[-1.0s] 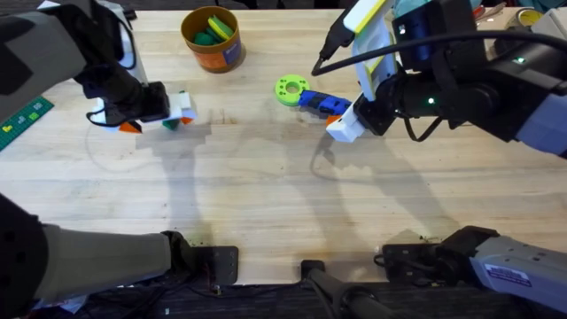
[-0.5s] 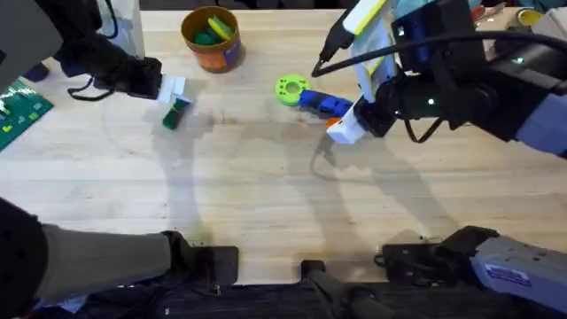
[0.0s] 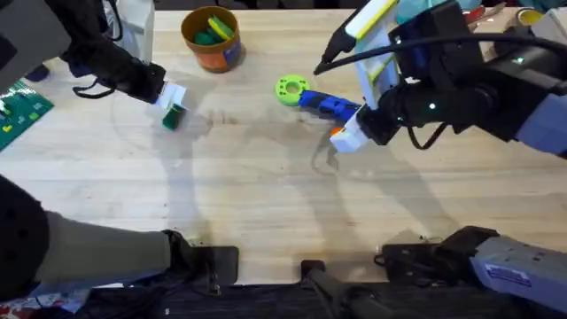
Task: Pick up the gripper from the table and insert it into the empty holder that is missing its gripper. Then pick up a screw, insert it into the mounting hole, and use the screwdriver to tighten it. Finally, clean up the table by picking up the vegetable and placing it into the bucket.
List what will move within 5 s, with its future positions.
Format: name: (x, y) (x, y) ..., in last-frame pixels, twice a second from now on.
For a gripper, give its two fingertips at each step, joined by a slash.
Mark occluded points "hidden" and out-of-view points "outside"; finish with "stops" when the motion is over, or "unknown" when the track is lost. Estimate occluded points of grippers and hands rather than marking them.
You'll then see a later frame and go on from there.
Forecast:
green toy vegetable: (176, 112) (176, 112) (178, 113) (168, 90) (181, 14) (213, 26) (216, 32) stops
left gripper: (144, 92)/(178, 111) (158, 101)/(188, 117) (168, 106)/(187, 117) (162, 86)/(175, 94) (171, 9)/(188, 16) (196, 19)/(221, 29) (169, 22)/(217, 41) (143, 31)/(204, 53) (140, 37)/(204, 59) (137, 43)/(204, 64) (143, 53)/(207, 74)
right gripper: (331, 131)/(366, 105) (331, 131)/(366, 105) (331, 131)/(366, 105) (331, 131)/(366, 105) (332, 133)/(367, 106) (332, 131)/(367, 105) (335, 110)/(375, 81) (347, 82)/(396, 50) (361, 73)/(414, 40) (375, 64)/(432, 29) (384, 71)/(440, 43)

